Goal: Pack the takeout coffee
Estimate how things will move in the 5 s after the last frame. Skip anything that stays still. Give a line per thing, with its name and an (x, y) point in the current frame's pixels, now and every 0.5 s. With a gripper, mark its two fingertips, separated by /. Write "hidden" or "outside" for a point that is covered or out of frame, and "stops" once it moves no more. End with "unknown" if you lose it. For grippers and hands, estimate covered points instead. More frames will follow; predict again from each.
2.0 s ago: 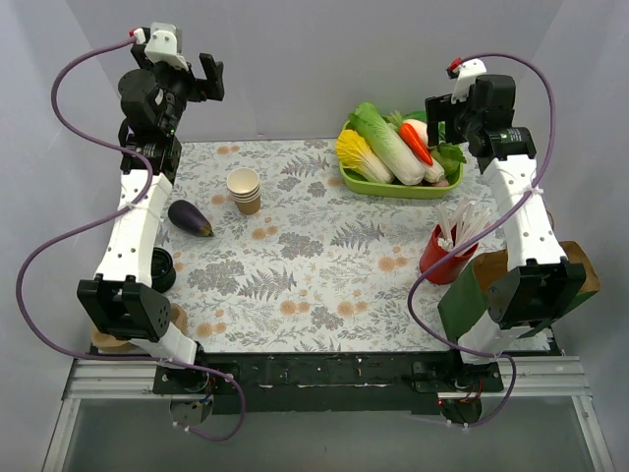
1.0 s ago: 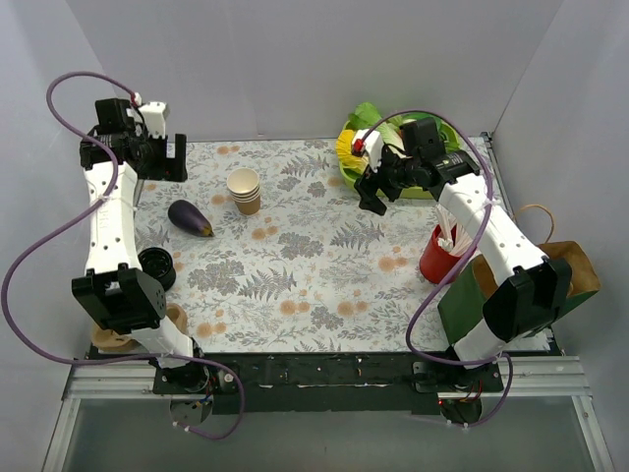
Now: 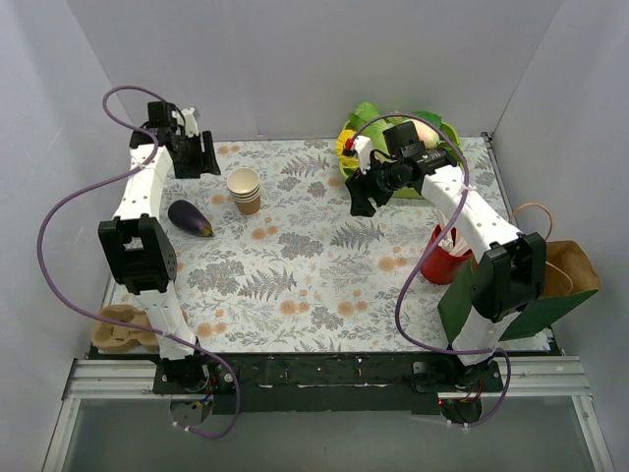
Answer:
brown paper cup: (245, 186) (248, 186) (250, 186) (250, 186) (251, 184) (253, 182) (253, 181) (254, 175) (251, 160) (286, 239) (302, 256)
robot's left gripper: (202, 176)/(221, 172) (233, 178)/(245, 177) (237, 171)/(244, 171) (231, 167)/(241, 168) (234, 172)/(240, 172) (236, 172)/(238, 172) (238, 172)/(240, 173) (238, 166)/(240, 166) (232, 148)/(234, 148) (278, 219)/(279, 220) (298, 242)/(299, 243)
robot's right gripper: (352, 213)/(364, 196) (356, 214)/(369, 197) (357, 214)/(370, 197) (357, 214)/(370, 197) (357, 214)/(371, 197) (358, 214)/(372, 197) (359, 216)/(373, 198) (355, 213)/(368, 196) (344, 200)/(357, 184) (370, 182)/(388, 172) (373, 191)/(391, 181)

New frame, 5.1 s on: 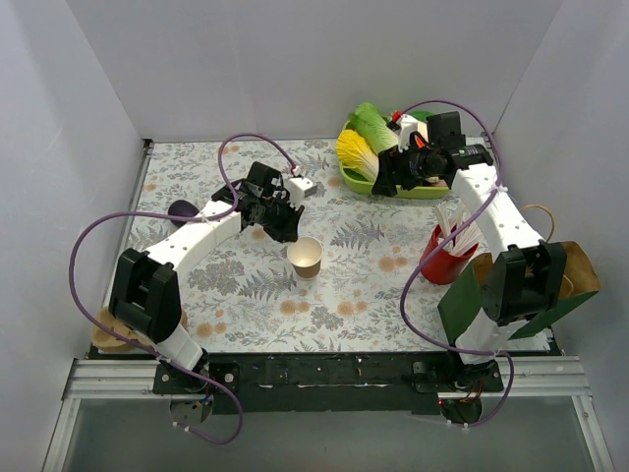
robot's left gripper: (296, 239)/(298, 240) (290, 238)/(296, 242) (241, 226)/(252, 234) (173, 237)/(189, 242) (116, 239)/(135, 239) (129, 244)/(143, 242) (134, 249)/(148, 247) (133, 252)/(145, 250) (134, 254)/(145, 253) (135, 258)/(145, 256) (138, 257)/(142, 257)
robot's right gripper: (373, 190)/(391, 180) (377, 183)/(395, 170) (370, 189)/(387, 174) (358, 196)/(373, 180) (348, 201)/(362, 184) (348, 199)/(363, 183) (350, 204)/(364, 188) stops

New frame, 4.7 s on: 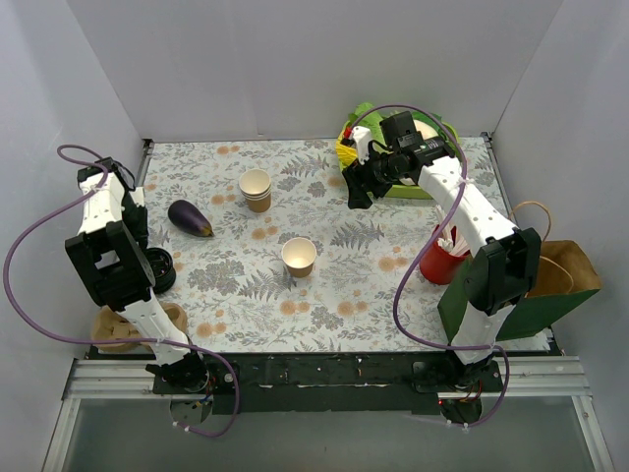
black cup lid: (156, 263) (157, 263) (157, 264) (157, 264) (157, 264) (157, 264) (156, 262) (159, 246) (203, 227) (258, 232) (278, 244)
robot's left gripper: (135, 257)/(144, 256) (138, 258)/(143, 258) (131, 262)/(142, 260) (132, 264)/(141, 263) (135, 265)/(142, 263) (135, 266)/(142, 264) (138, 268)/(141, 267) (135, 258)/(138, 257) (190, 221)/(193, 220) (259, 230)/(261, 230) (272, 242)/(273, 243)
robot's right gripper: (350, 206)/(364, 190) (350, 207)/(365, 191) (350, 208)/(364, 193) (350, 207)/(364, 192) (350, 208)/(364, 192) (350, 208)/(364, 192) (350, 208)/(364, 192) (348, 205)/(362, 190) (310, 215)/(308, 191) (289, 223)/(281, 208) (294, 240)/(284, 230)

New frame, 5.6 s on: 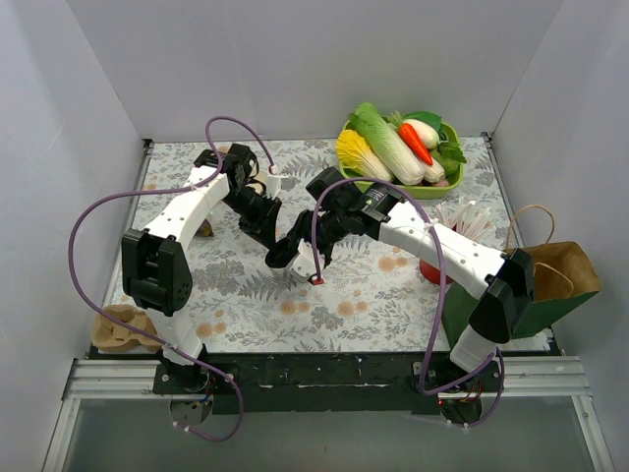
black cup lid: (281, 252) (288, 249) (295, 246) (302, 243) (303, 240) (305, 241) (305, 249) stops
robot's left gripper: (275, 249)/(276, 250) (276, 249)/(278, 249) (275, 249)/(277, 249) (258, 221)/(279, 230) (268, 221)/(288, 230) (276, 233)/(294, 238) (277, 241)/(295, 245) (280, 241)/(297, 245) (286, 241)/(301, 245) stops
robot's right gripper: (300, 246)/(288, 237) (299, 247)/(289, 239) (294, 244)/(294, 244) (317, 237)/(317, 237) (322, 230)/(322, 230) (320, 239)/(320, 239) (319, 246)/(319, 246) stops

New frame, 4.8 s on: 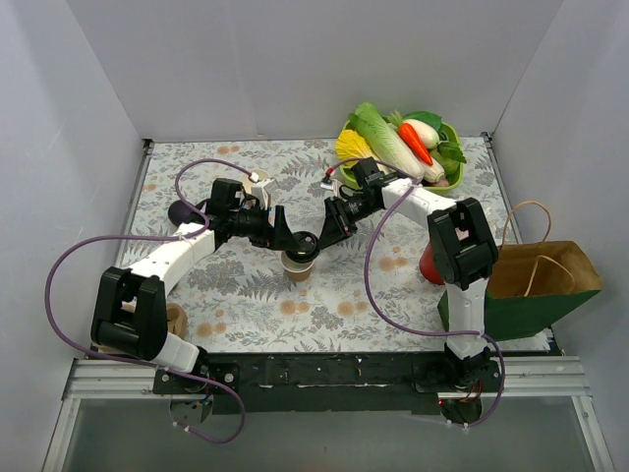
black cup lid: (303, 247) (302, 249) (299, 251) (299, 252) (296, 249) (294, 247) (294, 250) (294, 256) (294, 258) stops
robot's left gripper: (286, 243)/(300, 246) (285, 244)/(299, 247) (285, 248)/(298, 251) (285, 248)/(298, 251) (282, 254)/(295, 257) (282, 258)/(294, 261) (281, 260)/(293, 263) (279, 258)/(293, 262) (278, 250)/(293, 255) (275, 240)/(291, 246) (275, 247)/(291, 252)
robot's right gripper: (317, 246)/(320, 247) (316, 249)/(319, 249) (314, 252)/(317, 251) (313, 252)/(316, 251) (311, 255)/(317, 251) (304, 240)/(308, 233) (308, 247)/(309, 246) (308, 250)/(309, 249) (309, 252)/(310, 251) (310, 252)/(310, 252) (311, 256)/(312, 256)

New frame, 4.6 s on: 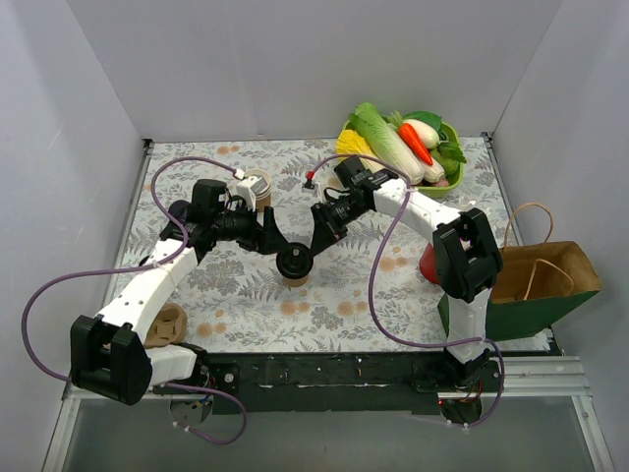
robot's left gripper: (275, 240)/(291, 246) (275, 249)/(291, 254) (276, 256)/(292, 259) (277, 259)/(293, 260) (278, 257)/(293, 257) (280, 254)/(294, 253) (281, 248)/(295, 246) (275, 239)/(290, 237) (259, 247)/(275, 242) (260, 253)/(275, 248) (262, 254)/(277, 248)
robot's right gripper: (310, 254)/(311, 254) (311, 256)/(312, 256) (311, 258)/(312, 258) (312, 257)/(313, 256) (310, 257)/(314, 256) (305, 244)/(314, 233) (298, 261)/(297, 233) (299, 268)/(294, 239) (298, 273)/(292, 247) (298, 267)/(294, 241) (300, 268)/(295, 241)

